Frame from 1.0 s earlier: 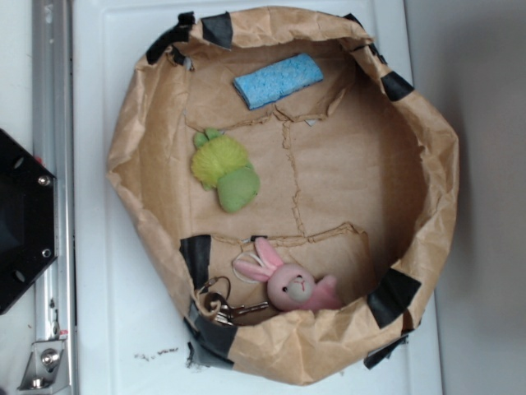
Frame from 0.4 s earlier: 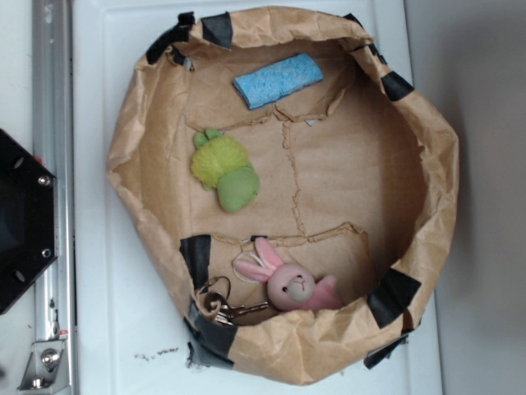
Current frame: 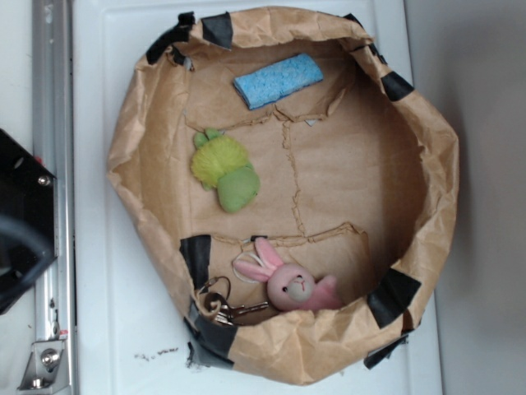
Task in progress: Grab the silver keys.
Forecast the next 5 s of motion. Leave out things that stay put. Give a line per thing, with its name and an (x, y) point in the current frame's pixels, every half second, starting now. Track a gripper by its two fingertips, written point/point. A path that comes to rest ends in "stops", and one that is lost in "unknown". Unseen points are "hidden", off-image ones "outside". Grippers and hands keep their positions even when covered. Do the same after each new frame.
robot's right gripper: outside/(6, 228) (107, 149)/(143, 256) (219, 189)/(275, 274) (243, 197)/(304, 260) (216, 152)/(273, 208) (217, 151)/(273, 207) (208, 170)/(263, 224) (208, 197)/(265, 243) (220, 234)/(272, 283) (207, 266)/(250, 322) (194, 279)/(220, 316)

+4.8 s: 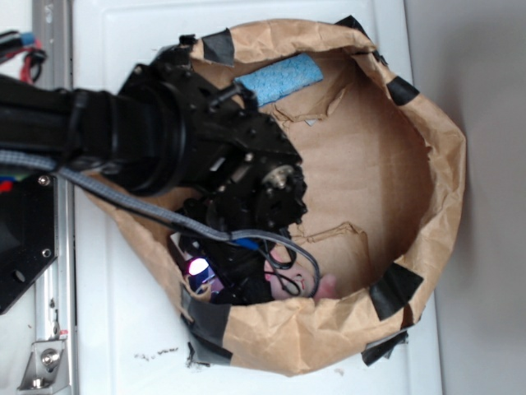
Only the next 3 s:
silver keys: (226, 305) hidden hidden (225, 295) hidden hidden hidden
robot's right gripper: (198, 273)/(233, 322) (188, 288)/(204, 311) (188, 290)/(200, 307) (197, 276)/(209, 294) (299, 151)/(320, 166) (269, 182)/(285, 202) (276, 176)/(293, 197)

